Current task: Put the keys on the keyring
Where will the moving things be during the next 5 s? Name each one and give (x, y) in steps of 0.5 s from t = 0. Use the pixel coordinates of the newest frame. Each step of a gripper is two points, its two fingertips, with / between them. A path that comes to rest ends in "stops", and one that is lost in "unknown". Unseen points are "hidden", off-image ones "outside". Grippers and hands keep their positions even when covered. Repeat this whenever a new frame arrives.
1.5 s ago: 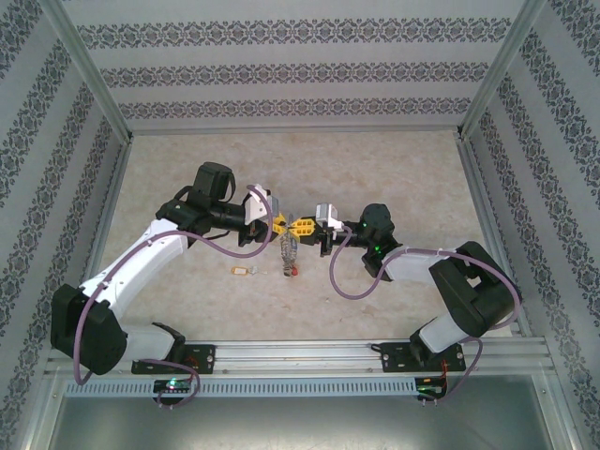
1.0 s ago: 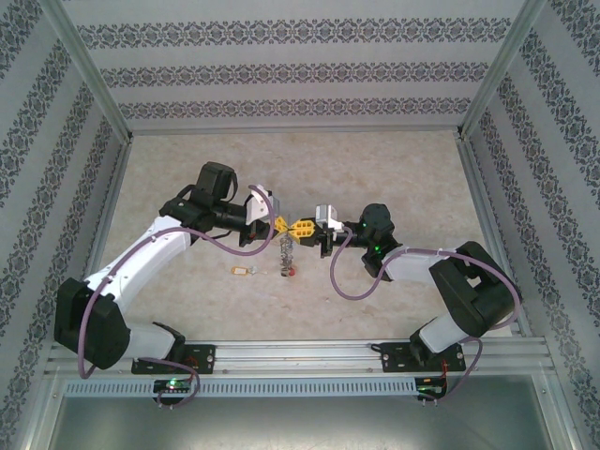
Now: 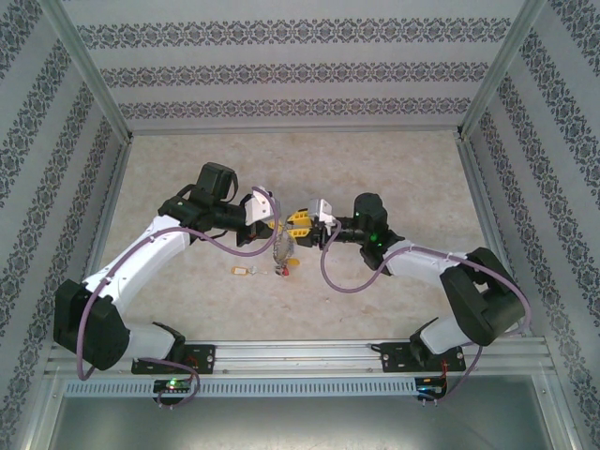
large metal keyring with keys: (283, 245) (284, 249) (285, 253) (286, 256) (283, 255) (281, 254) (277, 255) (274, 253) (265, 247) (250, 251) (236, 253)
robot's left gripper: (281, 228)/(281, 229) (282, 226)/(283, 230) (279, 228)/(279, 243) (284, 235)/(282, 250) (286, 238)/(285, 245) (283, 240)/(283, 241) (276, 241)/(276, 242) (274, 240)/(274, 241) (261, 235)/(261, 236) (237, 237)/(237, 238) (227, 239)/(227, 240)
robot's right gripper: (287, 231)/(288, 222) (285, 230)/(285, 230) (291, 240)/(291, 240) (290, 243)/(290, 243) (287, 242)/(287, 242) (284, 240)/(284, 240) (284, 243)/(285, 230) (285, 244)/(286, 232) (284, 237)/(288, 220) (283, 230)/(289, 213) (264, 236)/(269, 223)

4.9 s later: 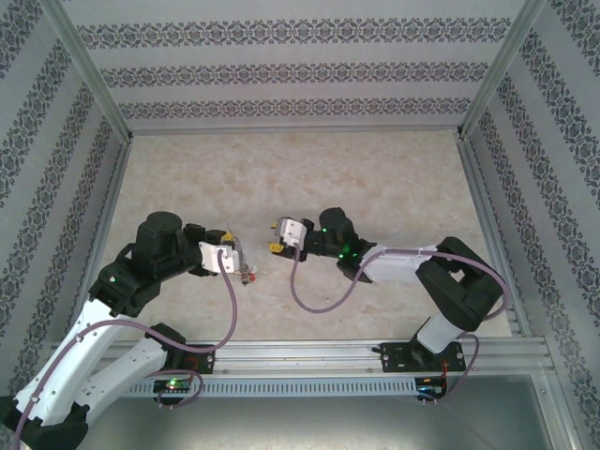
large metal keyring with keys: (238, 253) (228, 254) (218, 255) (211, 254) (209, 256) (219, 259) (236, 257) (250, 256) (255, 254) (254, 249) (252, 245)
key with yellow tag: (243, 271) (243, 271) (243, 271) (243, 271) (243, 271) (247, 272) (261, 253) (264, 243) (260, 242) (258, 239) (256, 237)
robot's left gripper: (231, 239)/(231, 239) (201, 234)/(201, 235) (195, 236)/(195, 236) (197, 238)/(197, 239) (198, 240)/(199, 240) (206, 243)/(207, 244) (233, 249)/(233, 249) (249, 241)/(249, 241) (251, 238)/(251, 239) (250, 235)/(250, 236) (248, 232)/(248, 233)
robot's right gripper: (269, 243)/(273, 228) (255, 250)/(258, 242) (252, 274)/(252, 263) (252, 275)/(252, 267) (251, 274)/(251, 270) (252, 272)/(252, 272) (275, 249)/(275, 249) (272, 240)/(272, 240) (259, 243)/(259, 243) (257, 238)/(257, 238) (257, 231)/(257, 231)

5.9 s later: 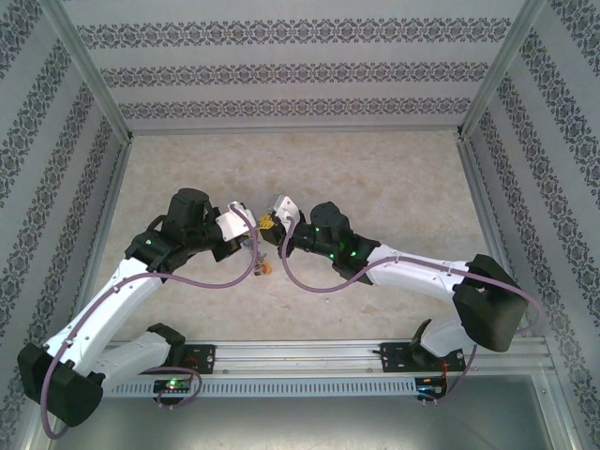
large metal keyring with keys: (253, 244) (253, 244) (253, 244) (252, 244) (251, 244) (253, 243) (256, 246) (258, 249) (267, 252) (276, 254) (279, 252)
key with yellow tag: (255, 233) (254, 234) (252, 235) (251, 234) (251, 234) (254, 234) (256, 237) (257, 242) (268, 245) (277, 247) (279, 247)
robot's left gripper: (249, 230)/(249, 230) (246, 229)/(246, 230) (244, 228)/(245, 229) (246, 229)/(246, 230) (246, 228)/(246, 229) (247, 228)/(247, 228) (248, 229)/(248, 230) (253, 233)/(253, 233) (264, 238)/(264, 238) (274, 238)/(274, 239) (276, 235)/(276, 236)
robot's right gripper: (257, 224)/(257, 224) (258, 227)/(258, 227) (256, 232)/(256, 232) (252, 227)/(252, 227) (254, 226)/(254, 226) (257, 224)/(257, 224) (258, 227)/(259, 225) (264, 230)/(267, 223) (280, 246)/(282, 234) stops

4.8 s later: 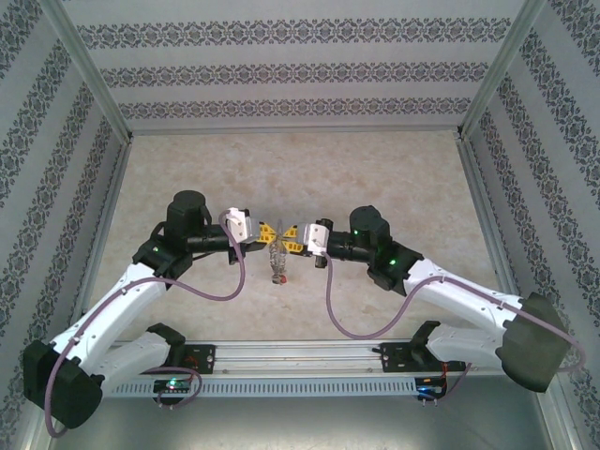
large metal keyring with keys: (278, 251) (281, 252) (282, 253) (283, 254) (280, 251) (279, 254) (284, 256) (288, 259) (290, 262) stops
key with yellow tag: (278, 247) (280, 247) (281, 247) (281, 247) (280, 246) (279, 249) (282, 256) (281, 270) (281, 276) stops
robot's left gripper: (275, 236)/(276, 236) (277, 235)/(277, 236) (279, 234)/(279, 235) (280, 235)/(280, 236) (280, 236)/(280, 236) (279, 236)/(279, 240) (273, 239)/(273, 251) (279, 238)/(280, 249) (285, 240)/(287, 251) (288, 239)/(290, 249) (294, 245)/(294, 246)
robot's right gripper: (283, 242)/(284, 237) (280, 241)/(281, 236) (288, 242)/(290, 234) (286, 239)/(287, 231) (281, 239)/(282, 233) (281, 239)/(281, 239) (288, 240)/(288, 240) (292, 244)/(292, 244) (297, 247)/(297, 247) stops

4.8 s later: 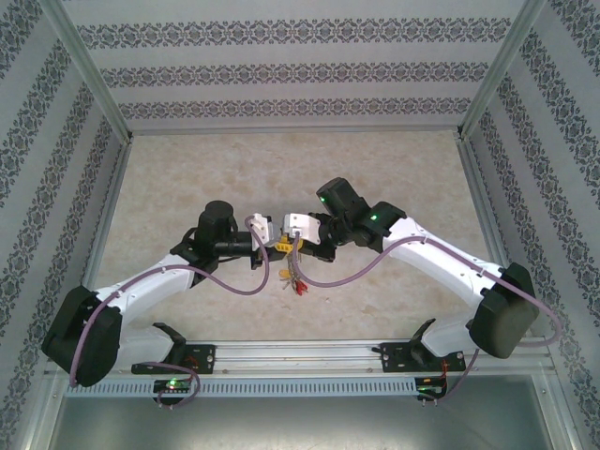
robot's right gripper: (297, 247)/(297, 247) (298, 248)/(298, 245) (301, 253)/(301, 243) (300, 249)/(300, 242) (299, 248)/(299, 242) (304, 257)/(305, 249) (307, 248)/(308, 237) (303, 245)/(303, 240) (302, 243)/(302, 243) (306, 245)/(306, 236) (304, 247)/(305, 238)

